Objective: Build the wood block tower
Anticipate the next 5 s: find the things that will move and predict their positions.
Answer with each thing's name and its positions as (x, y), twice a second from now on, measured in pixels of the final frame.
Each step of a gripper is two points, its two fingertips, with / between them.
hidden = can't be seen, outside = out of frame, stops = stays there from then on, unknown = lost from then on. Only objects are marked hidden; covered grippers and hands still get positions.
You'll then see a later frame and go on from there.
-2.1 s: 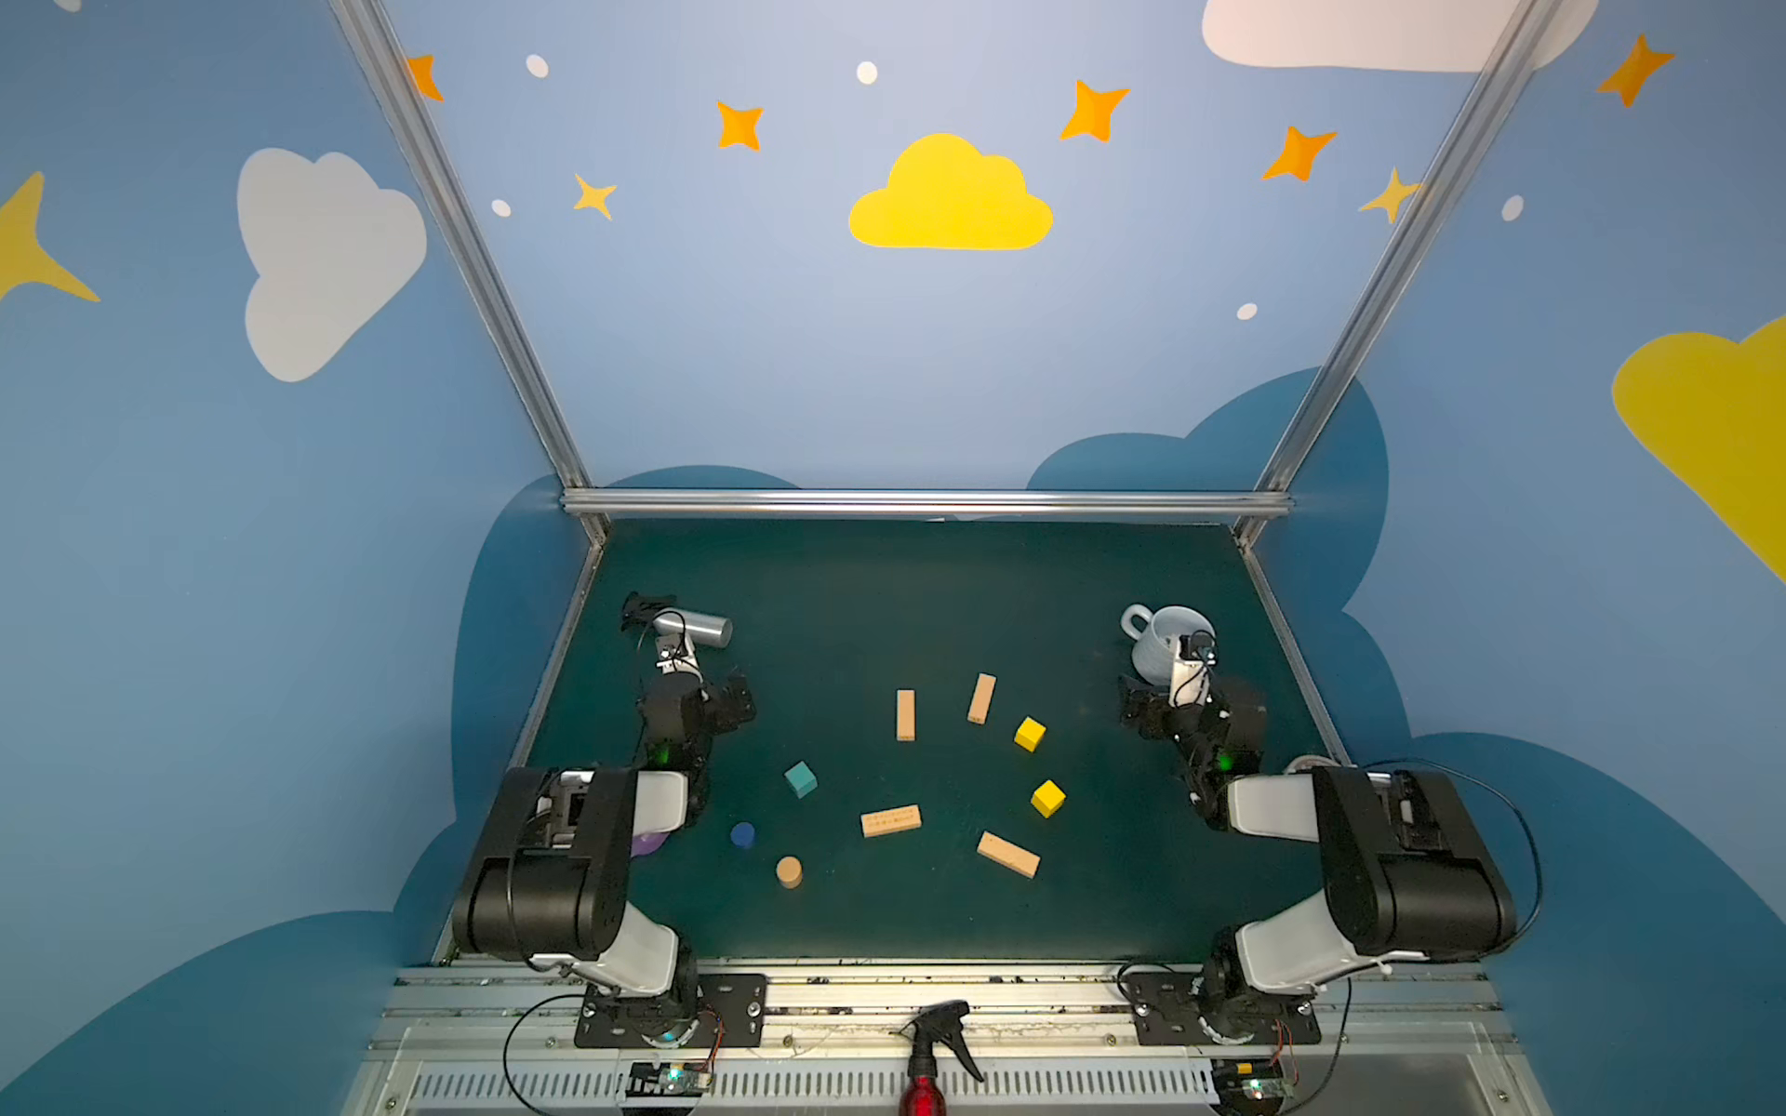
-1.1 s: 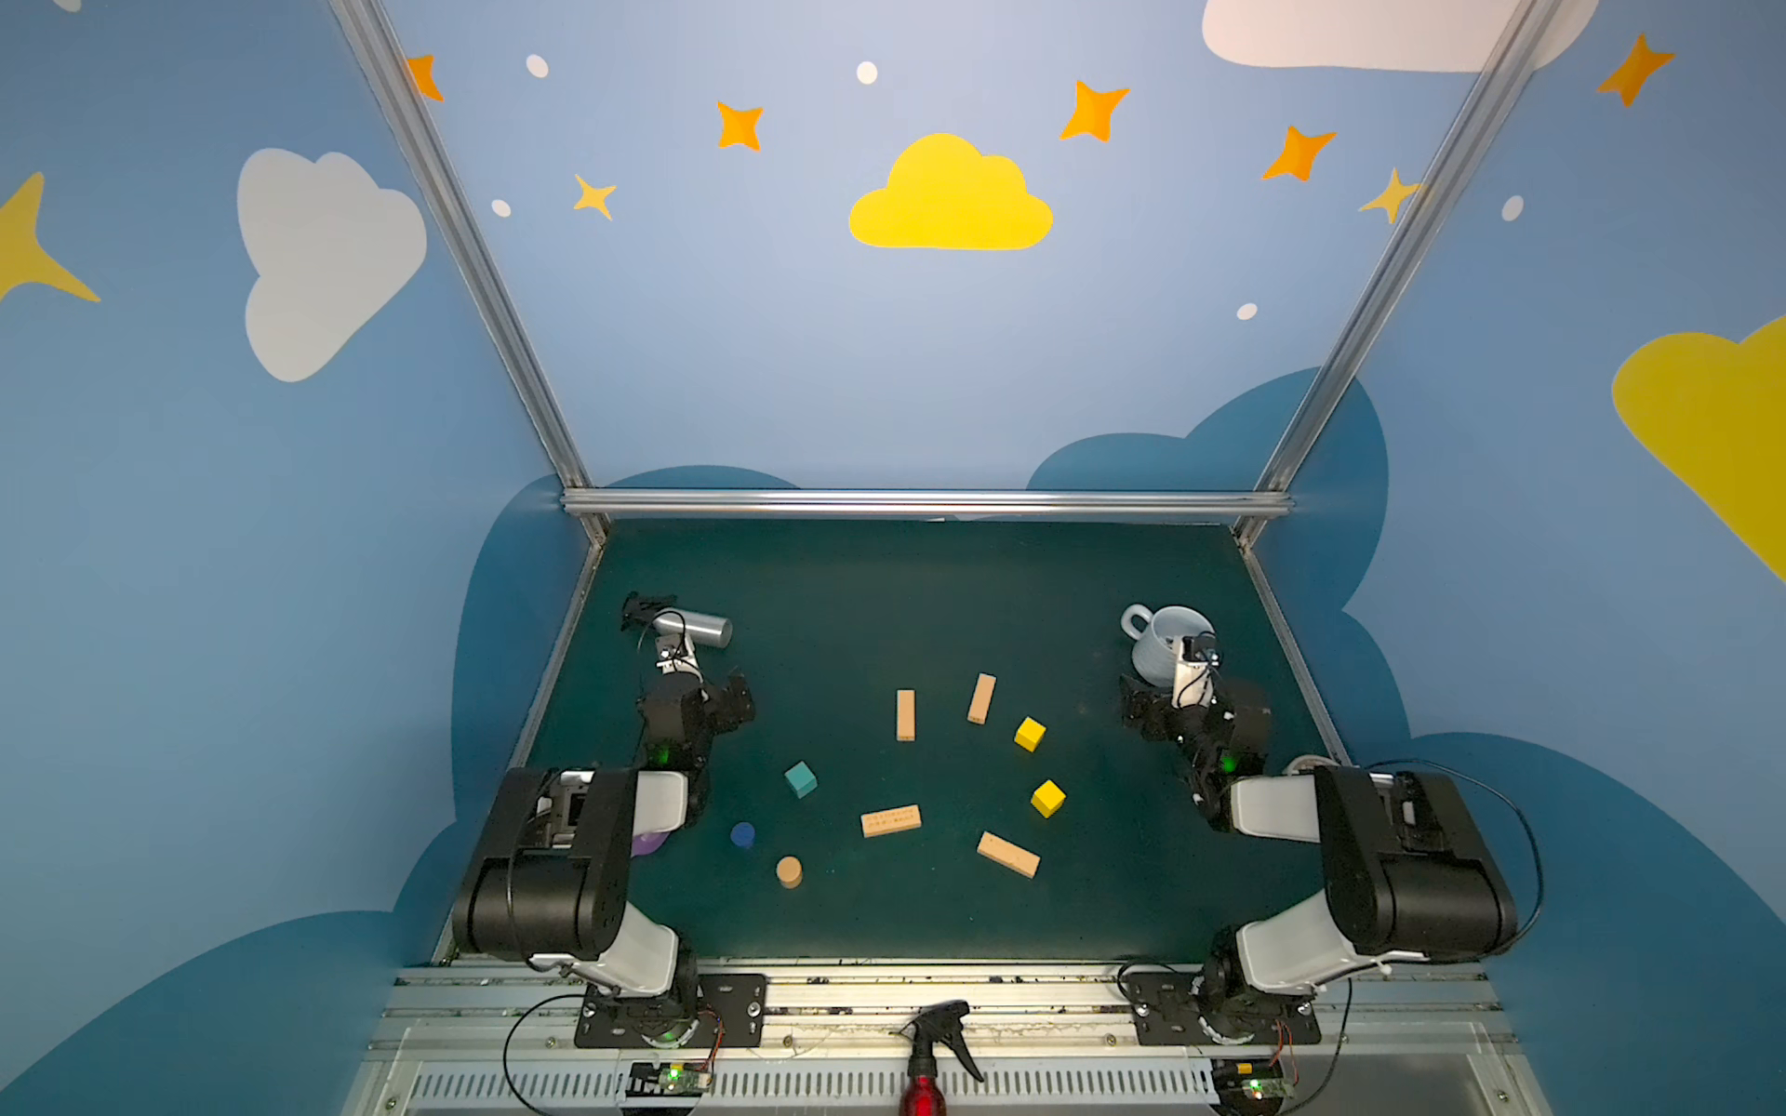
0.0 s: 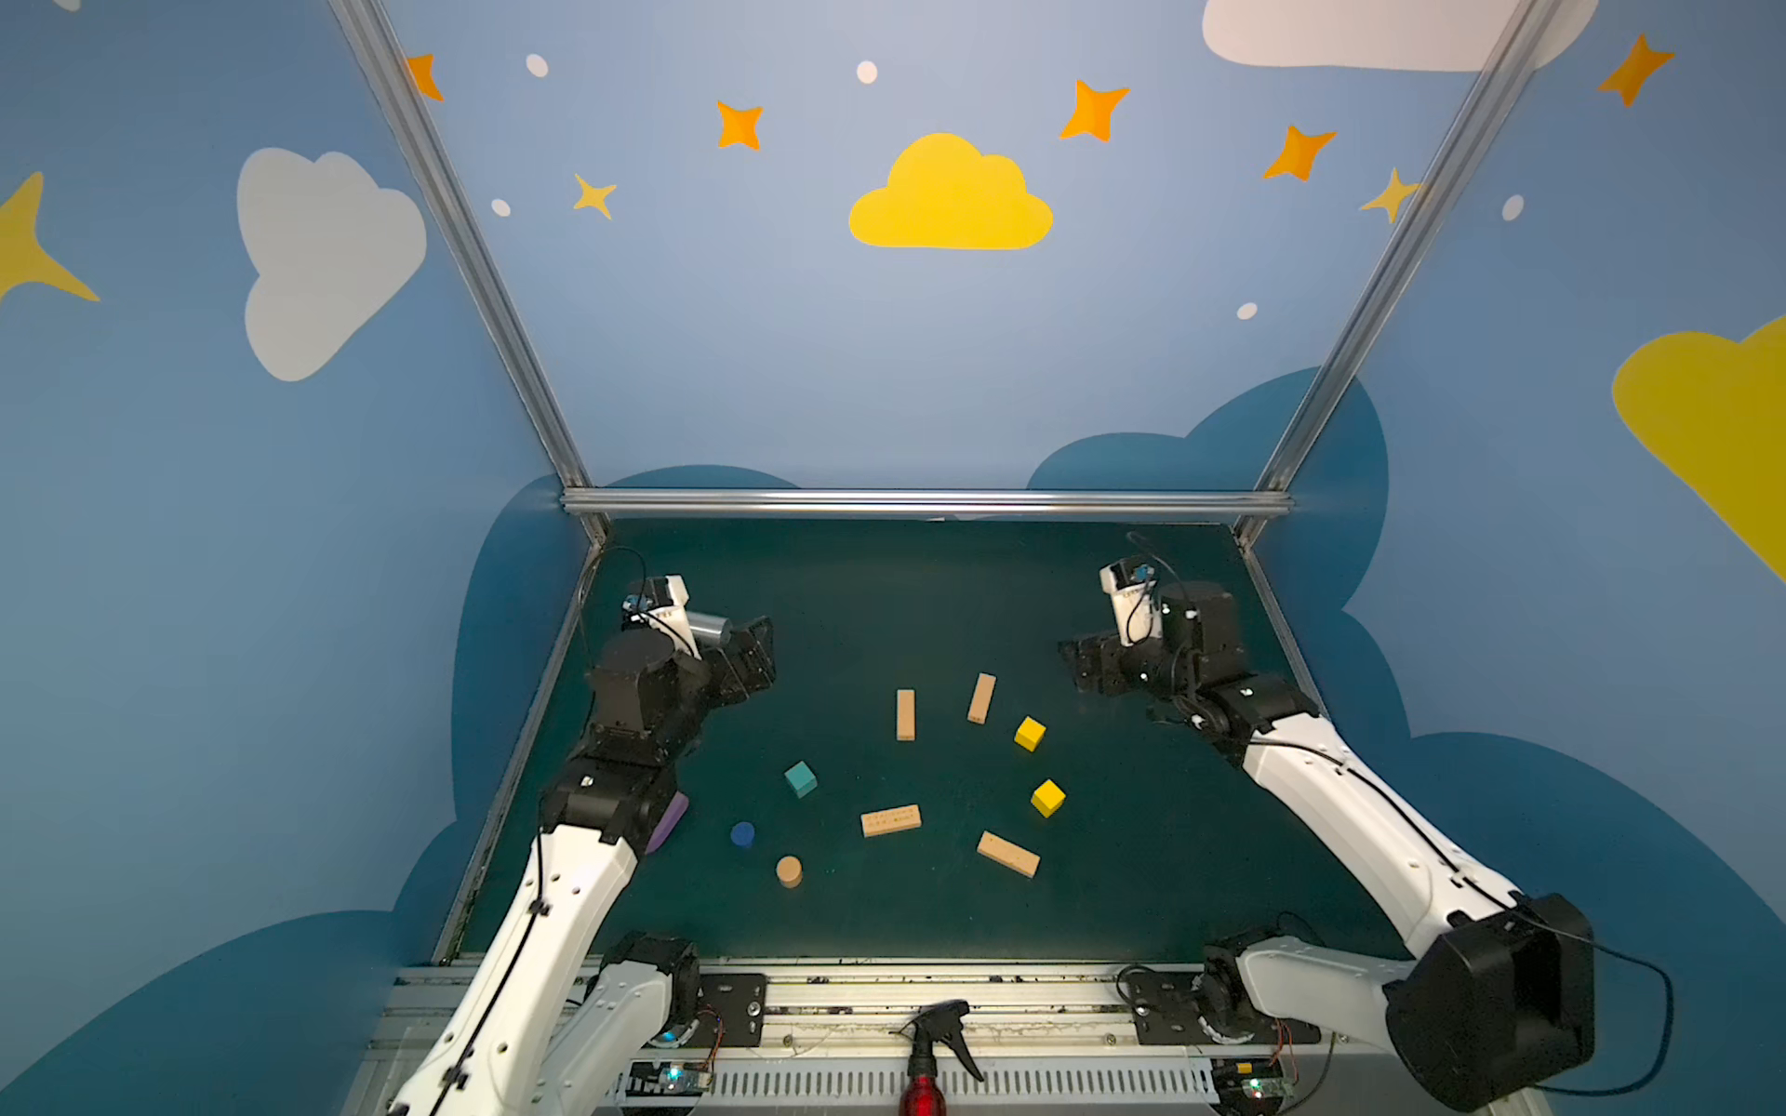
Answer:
left gripper: (773, 670)/(767, 622) (767, 742)/(765, 690) (759, 773)/(756, 721) (765, 780)/(762, 730) (794, 784)/(791, 739) (814, 784)/(811, 739) (828, 785)/(827, 742) (856, 780)/(855, 741) (890, 765)/(888, 733) (905, 755)/(904, 730) (917, 746)/(917, 728)
right gripper: (1063, 684)/(1063, 642) (964, 745)/(937, 709) (892, 742)/(863, 710) (885, 704)/(860, 674) (886, 688)/(865, 659) (896, 697)/(878, 676) (919, 704)/(902, 689) (940, 701)/(925, 689) (946, 693)/(932, 685) (948, 701)/(934, 693) (951, 709)/(937, 701)

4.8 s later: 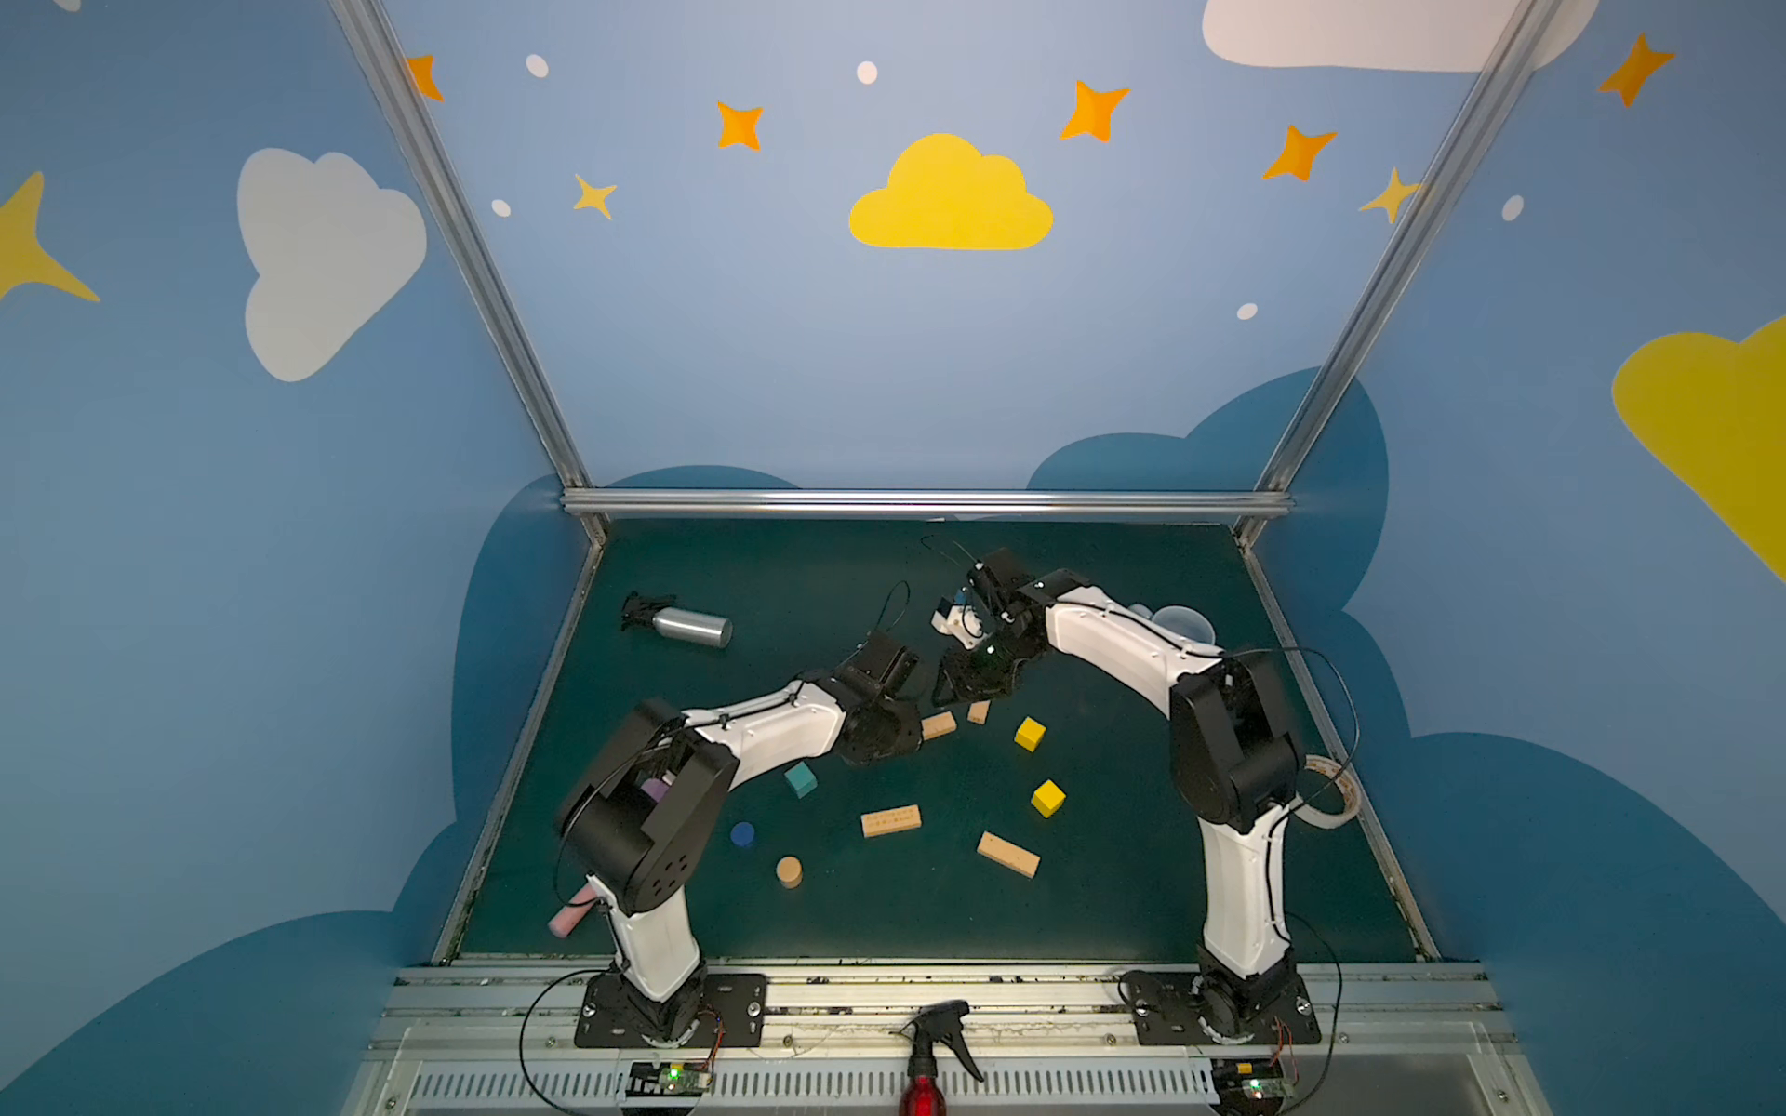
left gripper: (915, 748)/(915, 728) (919, 742)/(919, 726) (921, 734)/(922, 721) (918, 723)/(922, 712) (914, 713)/(921, 703) (912, 704)/(921, 695) (912, 697)/(921, 689) (910, 697)/(918, 689) (902, 697)/(909, 687) (901, 704)/(907, 693) (921, 730)/(929, 719)
right gripper: (949, 706)/(935, 697) (954, 715)/(940, 707) (957, 722)/(943, 714) (957, 725)/(943, 717) (957, 724)/(943, 717) (956, 720)/(942, 713) (951, 712)/(940, 706) (953, 699)/(942, 691) (968, 674)/(957, 666) (981, 656)/(970, 648) (987, 656)/(976, 650)

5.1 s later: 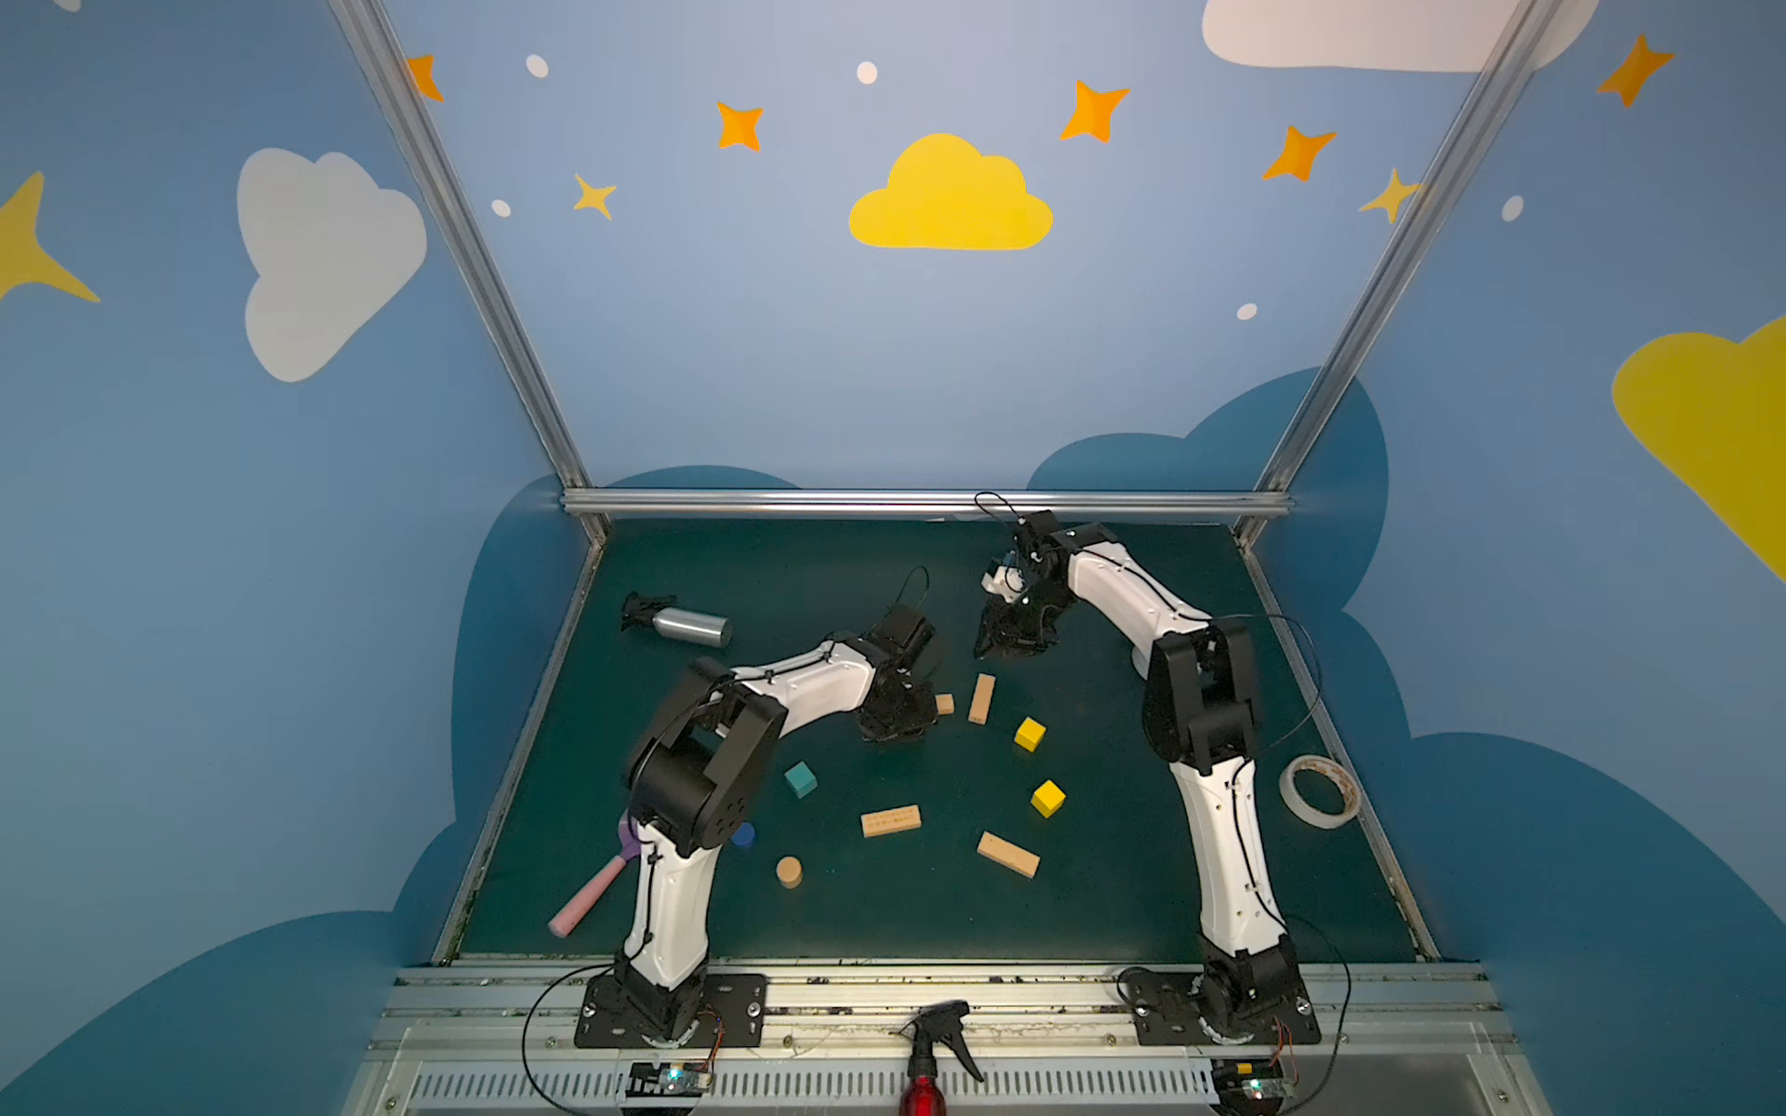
left gripper: (924, 734)/(932, 723) (924, 725)/(932, 714) (918, 720)/(927, 709) (918, 717)/(927, 706) (912, 695)/(915, 675) (896, 709)/(899, 681) (890, 713)/(893, 683) (885, 716)/(888, 684) stops
right gripper: (988, 656)/(977, 650) (988, 675)/(977, 670) (991, 684)/(979, 678) (994, 675)/(979, 670) (985, 647)/(971, 639) (977, 675)/(963, 664) (995, 685)/(979, 676) (1002, 693)/(979, 685) (1007, 693)/(975, 688) stops

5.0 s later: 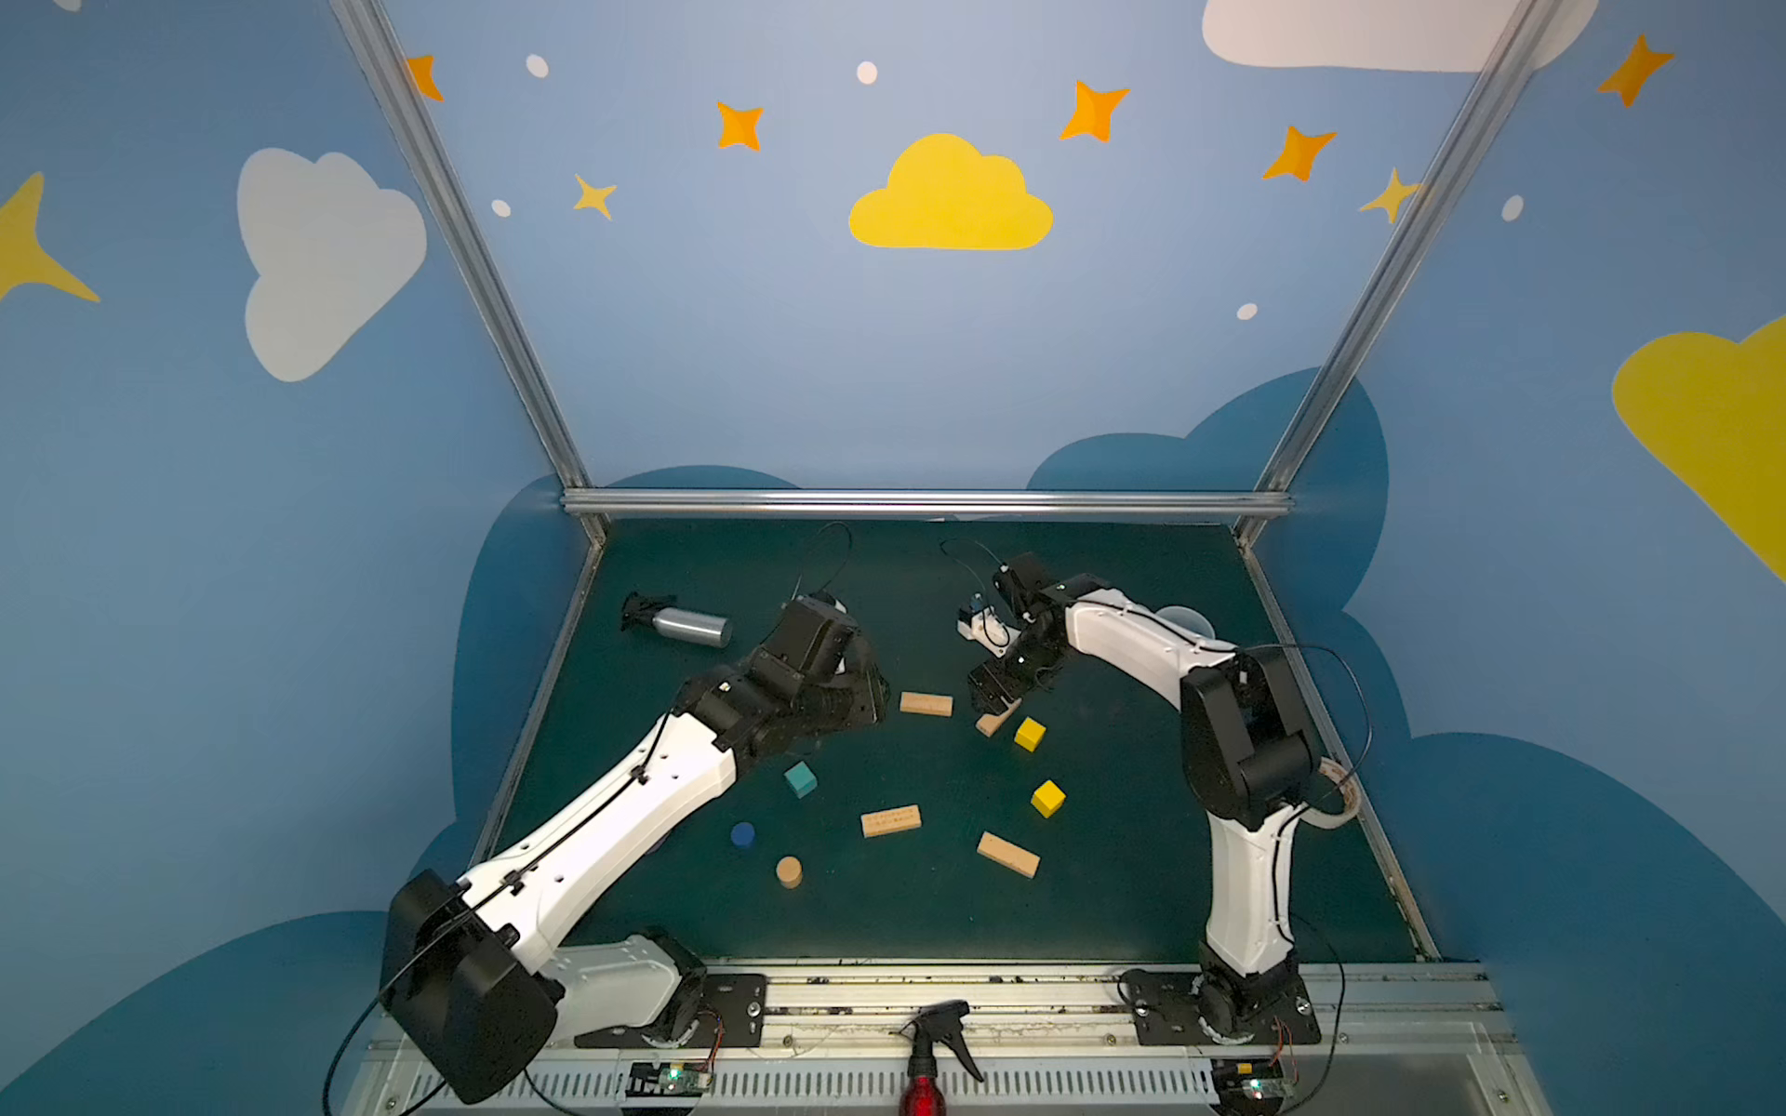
long wooden block: (996, 711) (996, 711) (996, 711) hidden hidden hidden hidden hidden (967, 742) (941, 732) (930, 729)
left gripper: (879, 723)/(882, 686) (879, 723)/(882, 687) (879, 725)/(882, 689) (877, 725)/(880, 689) (876, 728)/(879, 692) (874, 731)/(877, 692) (867, 733)/(870, 694) (860, 737)/(864, 696) (850, 742)/(856, 698) (839, 747)/(844, 700) (832, 748)/(838, 700)
right gripper: (1007, 703)/(974, 700) (1007, 706)/(974, 702) (1005, 716)/(974, 709) (1002, 731)/(974, 716) (1002, 734)/(974, 717) (999, 734)/(971, 717) (997, 740)/(971, 719) (990, 743)/(958, 727) (981, 739)/(936, 736) (962, 727)/(913, 724) (955, 723)/(900, 718)

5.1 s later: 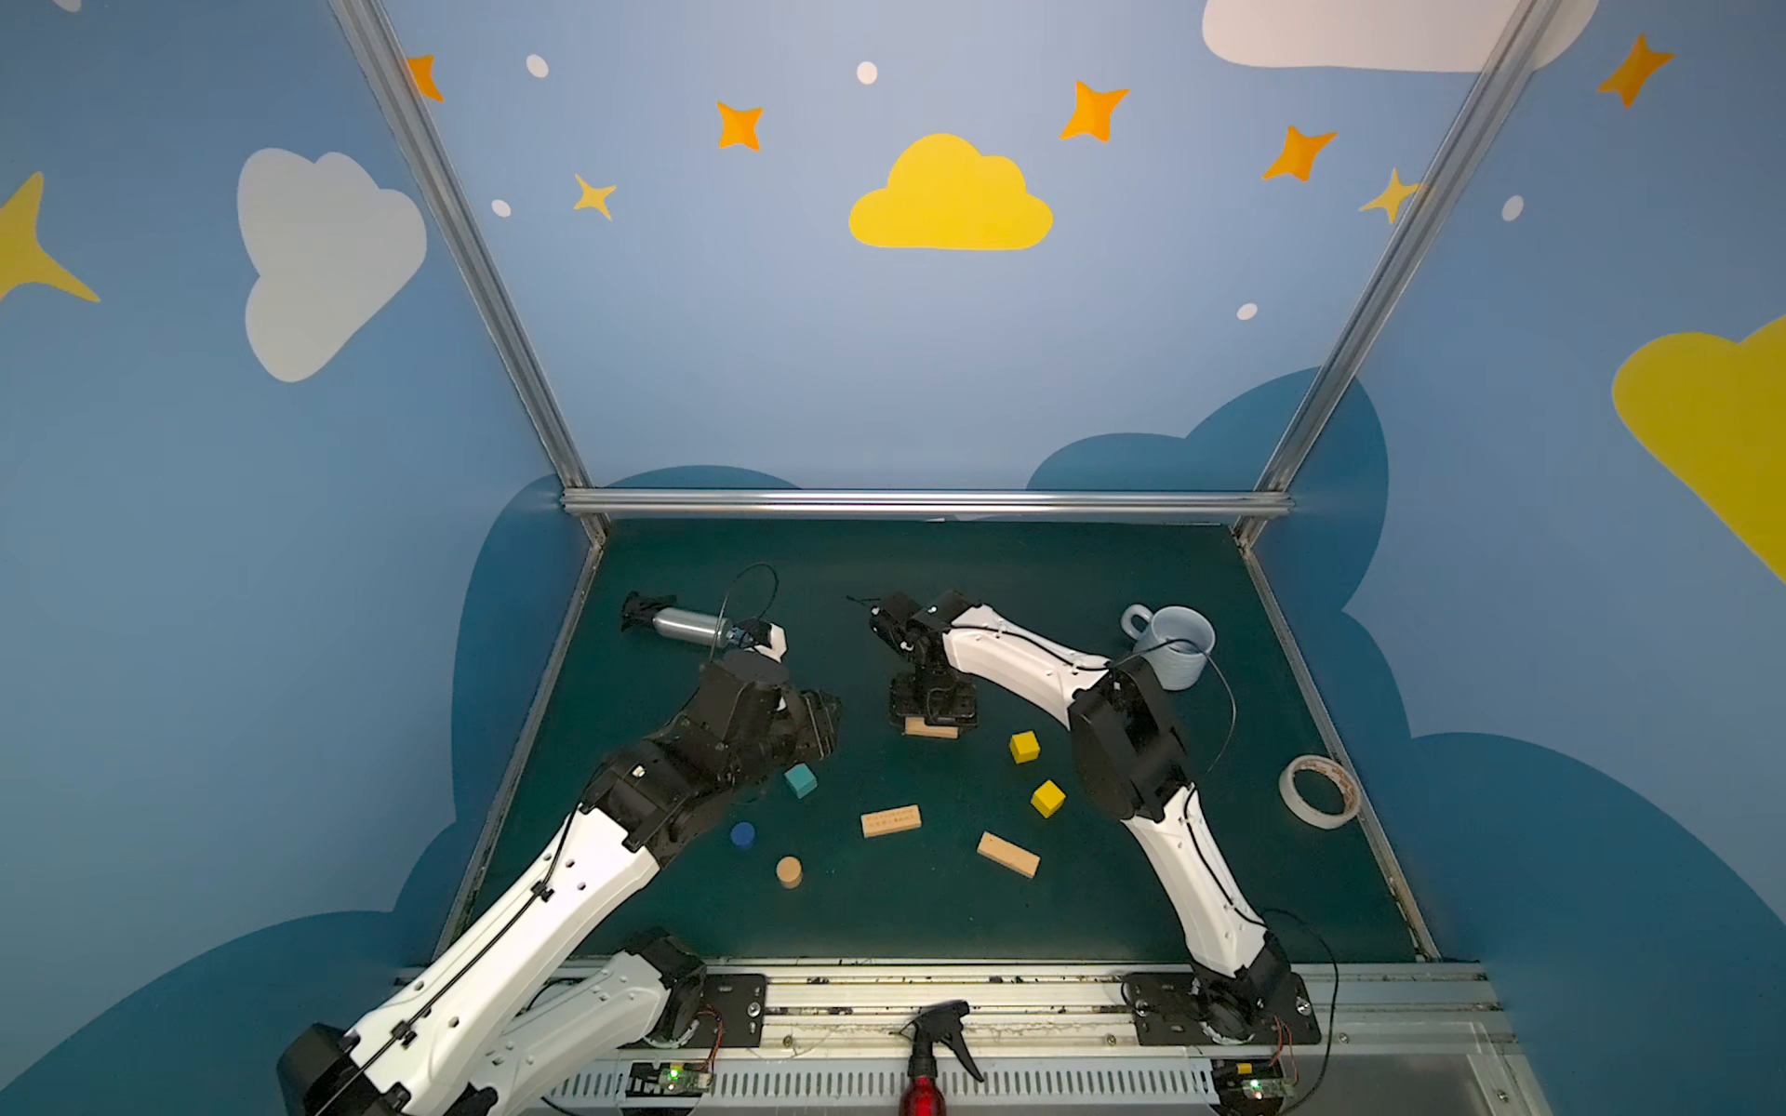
left gripper: (832, 748)/(837, 700) (825, 749)/(830, 702) (823, 751)/(829, 703) (823, 751)/(829, 703) (822, 751)/(828, 703) (826, 746)/(832, 699) (847, 718)/(853, 677) (893, 639)/(901, 615) (914, 628)/(931, 621) (909, 665)/(925, 662) (904, 667)/(921, 665)
right gripper: (954, 723)/(899, 717) (952, 716)/(893, 710) (957, 709)/(898, 704) (960, 706)/(900, 700) (961, 705)/(895, 699) (965, 697)/(895, 692) (973, 687)/(916, 682) (984, 707)/(957, 696) (955, 737)/(934, 729) (948, 747)/(932, 739) (947, 732)/(930, 727)

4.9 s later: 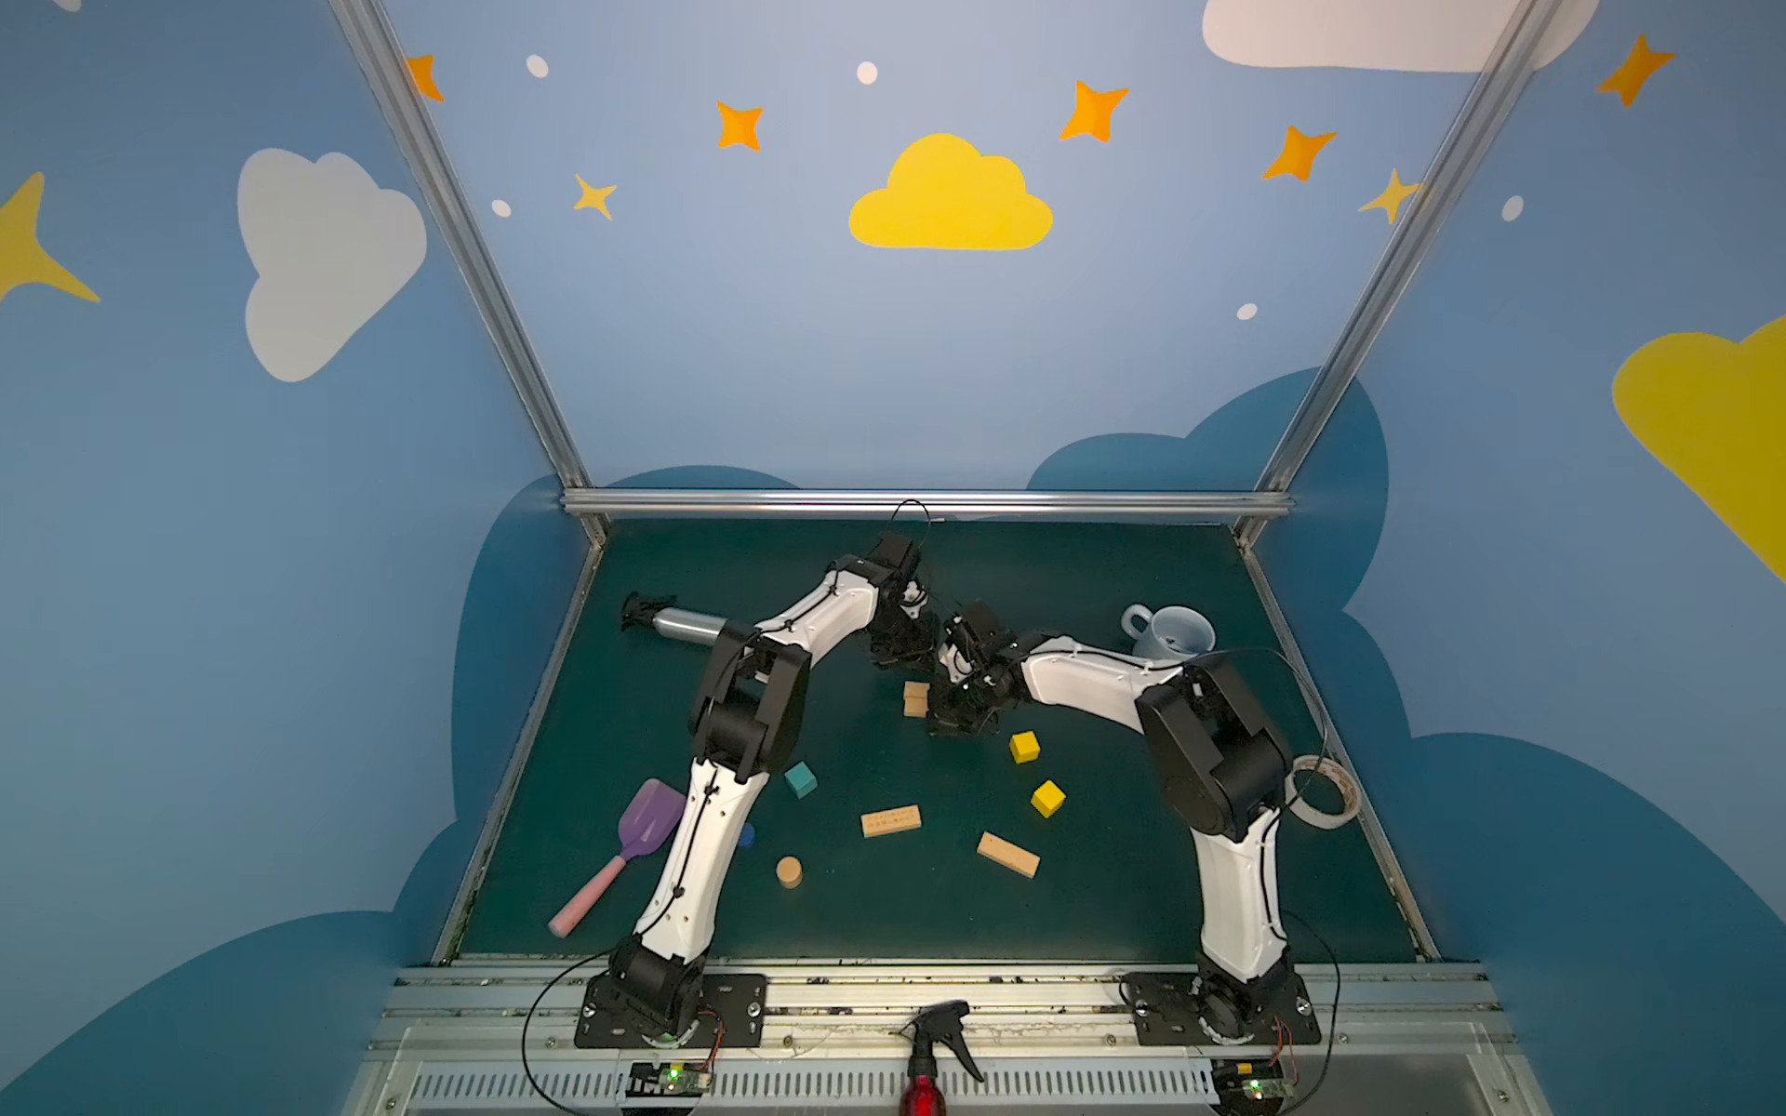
left gripper: (904, 667)/(921, 664) (904, 670)/(921, 667) (903, 644)/(920, 639) (902, 618)/(919, 611) (878, 648)/(890, 637) (866, 680)/(874, 666) stops
right gripper: (946, 734)/(929, 728) (952, 725)/(935, 720) (966, 703)/(950, 697) (980, 681)/(965, 673) (970, 651)/(956, 644) (955, 650)/(941, 644) (951, 665)/(937, 659) (949, 675)/(935, 670) (951, 677)/(937, 672) (956, 659)/(942, 654) (993, 664)/(979, 658)

